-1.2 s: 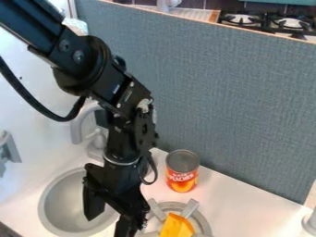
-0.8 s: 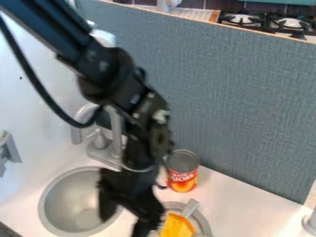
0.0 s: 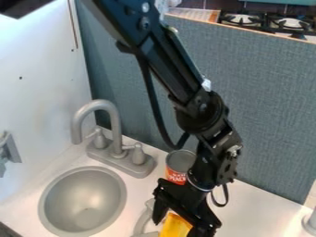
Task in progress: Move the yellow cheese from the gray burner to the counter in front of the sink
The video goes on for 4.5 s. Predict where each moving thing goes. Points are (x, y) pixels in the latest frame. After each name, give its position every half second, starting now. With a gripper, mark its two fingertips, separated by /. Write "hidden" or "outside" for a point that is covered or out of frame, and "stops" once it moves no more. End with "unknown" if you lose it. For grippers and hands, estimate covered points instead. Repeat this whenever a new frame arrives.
yellow cheese wedge: (176, 229) (176, 229) (176, 230) (171, 228) (153, 226) (134, 228) (125, 231) (116, 234) (111, 235) (111, 235)
black robot gripper: (156, 224)/(192, 235) (155, 234)/(191, 235) (157, 235)/(185, 235) (154, 235)/(177, 235) (138, 233)/(160, 235) (120, 234)/(144, 235) (108, 235)/(135, 235) (95, 235)/(127, 235) (98, 235)/(133, 235) (125, 235)/(163, 235)

